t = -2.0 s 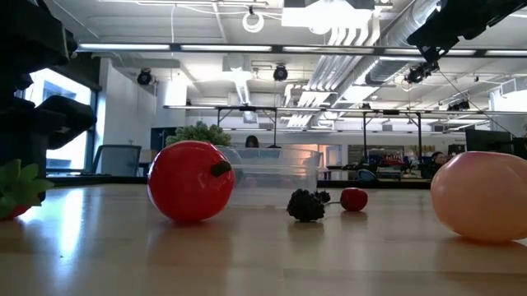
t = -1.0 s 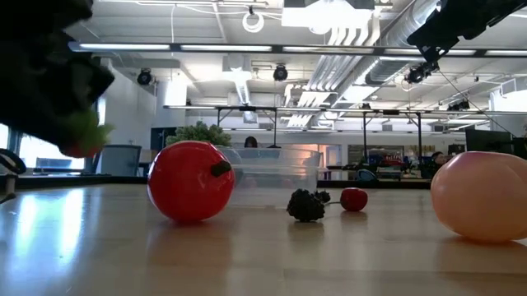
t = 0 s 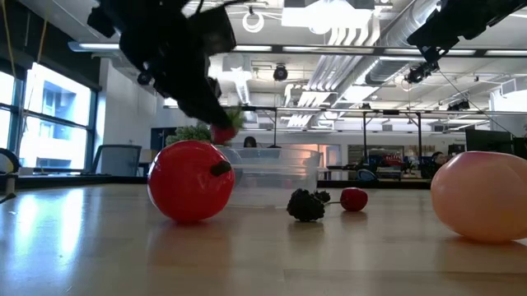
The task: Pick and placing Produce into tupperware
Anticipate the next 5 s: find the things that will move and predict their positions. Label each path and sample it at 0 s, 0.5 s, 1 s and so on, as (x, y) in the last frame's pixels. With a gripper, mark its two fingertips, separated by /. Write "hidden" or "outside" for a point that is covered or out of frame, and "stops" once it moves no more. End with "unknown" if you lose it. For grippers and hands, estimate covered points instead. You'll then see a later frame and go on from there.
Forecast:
robot's left gripper: (232, 136)/(229, 131) (226, 166)/(221, 165) (221, 169)/(216, 168) (228, 157)/(221, 149) (179, 89)/(173, 75) (71, 57)/(45, 38) outside outside outside outside outside

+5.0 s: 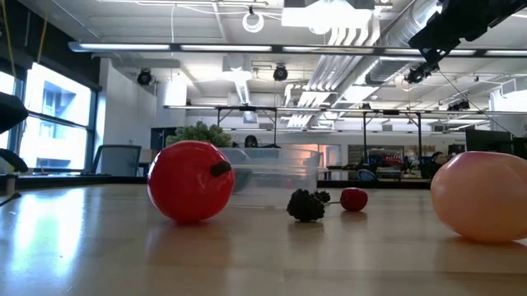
robot's left gripper: outside outside outside (111, 83)/(100, 81) (232, 62)/(230, 59) (232, 137)/(230, 136) (226, 168)/(224, 168) (215, 172)/(213, 173) (214, 173)/(211, 173) (214, 173)/(211, 173) (231, 129)/(229, 122)
robot's right gripper: (410, 44)/(410, 44) (410, 44)/(410, 44) (410, 44)/(410, 44) (411, 44)/(411, 44) (410, 44)/(410, 44) (412, 49)/(412, 49) (413, 54)/(413, 54) stops

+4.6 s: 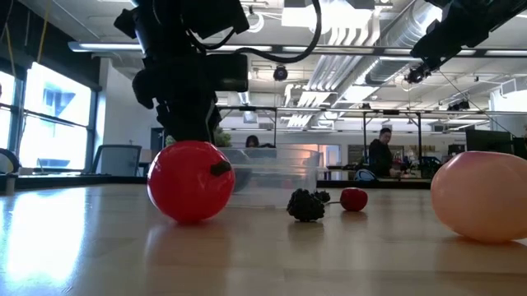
robot's left gripper: (215, 172)/(211, 172) (233, 111)/(231, 102) (172, 27)/(127, 6) outside (216, 101)/(168, 102) (234, 109)/(192, 115) (236, 109)/(197, 115) (238, 109)/(169, 114) (241, 162)/(143, 182) (236, 175)/(129, 195) (231, 197)/(122, 221)

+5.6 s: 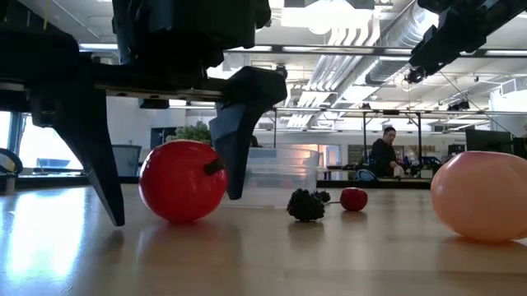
red plastic apple: (183, 181) (175, 180) (170, 181) (171, 179) (194, 172) (218, 165) (235, 167) (241, 182) stops
blackberry: (306, 206) (306, 206) (306, 206) (306, 206) (306, 206) (306, 206) (310, 206) (319, 206) stops
robot's left gripper: (230, 197)/(122, 221) (215, 200)/(137, 216) (217, 199)/(132, 217) (216, 199)/(136, 216) (215, 199)/(142, 215) (223, 173)/(152, 191) (278, 80)/(245, 104) (266, 78)/(244, 80) (256, 92)/(263, 86) (248, 94)/(252, 90) (220, 92)/(215, 87)

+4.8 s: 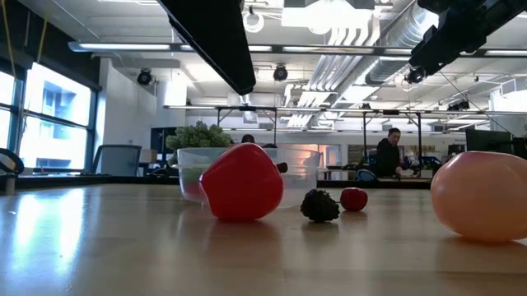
strawberry with green leaves: (196, 183) (196, 183) (196, 183) (196, 183) (196, 183) (204, 183) (217, 183) (221, 183) hidden hidden hidden
red plastic apple: (242, 182) (242, 182) (242, 182) (248, 182) (256, 183) (259, 183) (263, 183) (265, 183) (268, 183) (276, 183) (273, 183)
clear plastic tupperware: (248, 178) (248, 178) (248, 178) (248, 178) (248, 178) (254, 178) (264, 178) (270, 176) (278, 172) (283, 178) (283, 178)
robot's left gripper: (245, 91)/(246, 87) (186, 79)/(178, 66) (176, 129)/(170, 117) (208, 173)/(209, 167) (205, 189)/(203, 185) (230, 175)/(234, 154) (262, 181)/(275, 161) (267, 179)/(253, 181) (268, 198)/(233, 218) (284, 184)/(244, 206) (288, 179)/(235, 205)

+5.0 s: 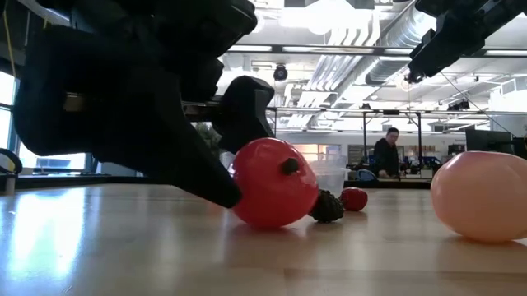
red plastic apple: (273, 183) (263, 184) (263, 184) (265, 184) (264, 183) (265, 183) (263, 183) (263, 183) (263, 183) (264, 183) (291, 77)
robot's left gripper: (288, 179)/(235, 205) (280, 187)/(222, 206) (289, 179)/(239, 195) (297, 193)/(245, 215) (305, 204)/(254, 232) (309, 210)/(262, 241) (306, 212)/(263, 241) (305, 213)/(264, 240) (305, 213)/(265, 240) (305, 213)/(267, 238) (332, 111)/(312, 109)

